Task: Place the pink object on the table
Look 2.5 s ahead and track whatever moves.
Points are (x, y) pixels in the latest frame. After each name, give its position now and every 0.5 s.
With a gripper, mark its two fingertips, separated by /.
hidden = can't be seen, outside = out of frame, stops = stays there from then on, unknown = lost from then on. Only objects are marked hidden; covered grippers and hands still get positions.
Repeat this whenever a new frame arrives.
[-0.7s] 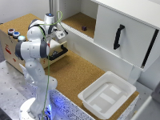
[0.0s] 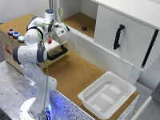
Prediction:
pink block: (50, 41) (59, 44) (68, 48) (75, 57) (81, 66) (85, 71)
gripper: (51, 38)/(49, 40) (59, 37)/(56, 38) (71, 44)/(68, 44) (81, 54)/(77, 53) (86, 64)/(83, 63) (89, 71)/(86, 69)

